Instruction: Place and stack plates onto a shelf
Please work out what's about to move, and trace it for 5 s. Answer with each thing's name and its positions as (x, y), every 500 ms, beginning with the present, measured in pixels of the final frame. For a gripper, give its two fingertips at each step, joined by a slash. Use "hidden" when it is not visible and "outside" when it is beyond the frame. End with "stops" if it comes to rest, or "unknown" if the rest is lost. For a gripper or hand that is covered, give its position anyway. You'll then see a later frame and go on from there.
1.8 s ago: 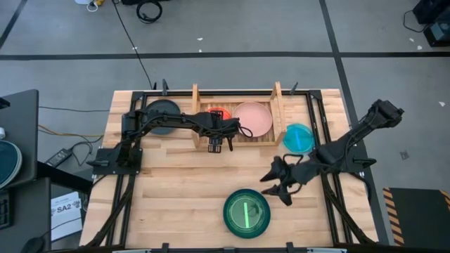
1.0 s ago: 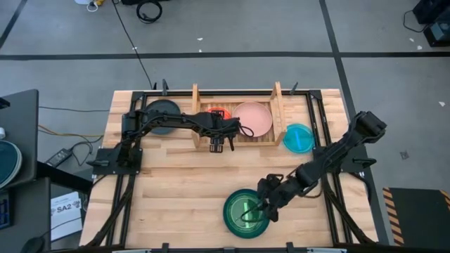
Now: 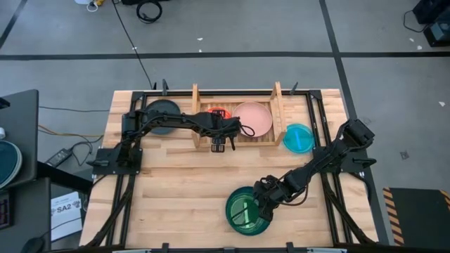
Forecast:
translucent green plate: (247, 212) (247, 212) (250, 215) (250, 216) (249, 219) (249, 220) (248, 221) (244, 215) (235, 193) (228, 150) (223, 111)
robot's left gripper: (222, 127)/(222, 136) (222, 127)/(222, 136) (222, 127)/(222, 136) (222, 127)/(222, 136) (222, 126)/(222, 135) (222, 121)/(222, 130) (220, 129)/(220, 139) (206, 134)/(207, 145) (186, 146)/(186, 159) (177, 154)/(178, 165) (175, 153)/(176, 164)
robot's right gripper: (257, 208)/(260, 197) (257, 208)/(259, 198) (256, 210)/(258, 199) (256, 209)/(257, 199) (256, 206)/(257, 202) (256, 204)/(257, 204) (254, 205)/(254, 205) (250, 198)/(250, 198) (243, 176)/(243, 175) (237, 135)/(237, 135) (234, 95)/(234, 95)

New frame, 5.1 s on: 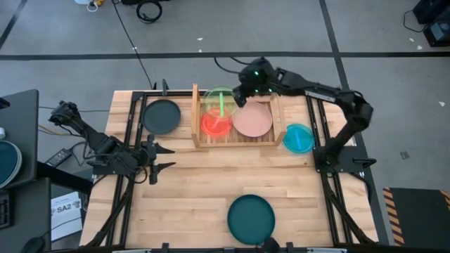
translucent green plate: (221, 103) (219, 112) (218, 117) (217, 118) (217, 120) stops
robot's left gripper: (175, 153)/(176, 163) (175, 153)/(176, 163) (175, 153)/(176, 163) (175, 153)/(176, 163) (175, 153)/(176, 163) (175, 153)/(176, 163) (175, 153)/(176, 163) (177, 148)/(178, 158) (170, 121)/(174, 130) (165, 111)/(170, 118) (163, 114)/(169, 121)
robot's right gripper: (233, 91)/(233, 91) (230, 101)/(230, 101) (226, 106)/(226, 106) (225, 107)/(225, 107) (224, 107)/(225, 106) (223, 108)/(225, 106) (221, 110)/(225, 105) (221, 105)/(224, 99) (217, 111)/(218, 102) (213, 118)/(213, 109) (214, 129)/(213, 119)

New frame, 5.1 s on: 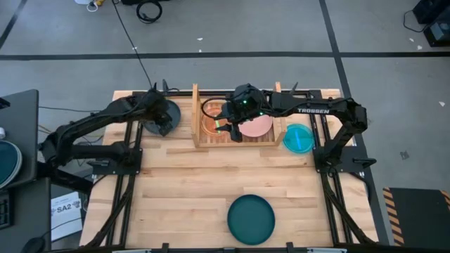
dark grey plate: (162, 117) (162, 117) (160, 117) (160, 117) (160, 116) (160, 114) (159, 114) (155, 113) (158, 109) (163, 104) (179, 101)
robot's left gripper: (164, 115)/(169, 122) (173, 120)/(178, 126) (176, 123)/(181, 129) (174, 122)/(180, 128) (173, 122)/(177, 126) (174, 124)/(175, 125) (172, 125)/(173, 125) (167, 123)/(167, 123) (167, 120)/(167, 120) (166, 118)/(166, 118) (177, 118)/(177, 118)
robot's right gripper: (215, 130)/(215, 120) (224, 133)/(223, 124) (229, 137)/(227, 127) (230, 136)/(228, 127) (230, 137)/(228, 127) (230, 137)/(228, 127) (230, 137)/(228, 127) (230, 134)/(228, 124) (229, 127)/(229, 118) (224, 122)/(224, 112) (222, 121)/(222, 111)

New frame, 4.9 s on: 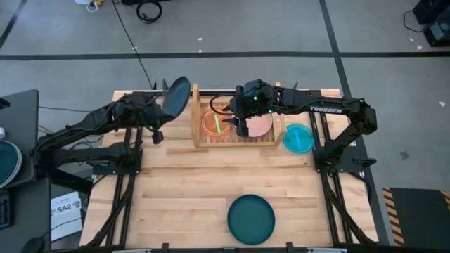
dark grey plate: (176, 99) (190, 111) (202, 125) (208, 145) (211, 153) (213, 154) (219, 150) (228, 137) (237, 125) (247, 109) (248, 112)
robot's left gripper: (174, 118)/(174, 118) (183, 124)/(183, 124) (184, 154)/(184, 154) (188, 168)/(188, 169) (189, 169)/(189, 170) (189, 169)/(189, 170) (191, 164)/(191, 166) (196, 150)/(194, 158) (195, 131)/(196, 141) stops
robot's right gripper: (223, 121)/(223, 111) (226, 124)/(226, 114) (250, 115)/(249, 102) (237, 139)/(231, 128) (231, 153)/(223, 143) (229, 152)/(226, 149) (232, 155)/(231, 153) (235, 155)/(234, 154) (246, 144)/(246, 143) (247, 122)/(247, 121) (245, 122)/(245, 121)

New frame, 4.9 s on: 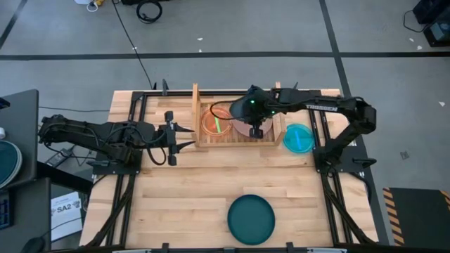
robot's right gripper: (245, 123)/(245, 122) (244, 124)/(244, 123) (244, 125)/(245, 123) (243, 130)/(243, 126) (245, 133)/(245, 125) (249, 132)/(249, 123) (272, 125)/(275, 115) (298, 116)/(304, 107) (291, 121)/(295, 113) stops

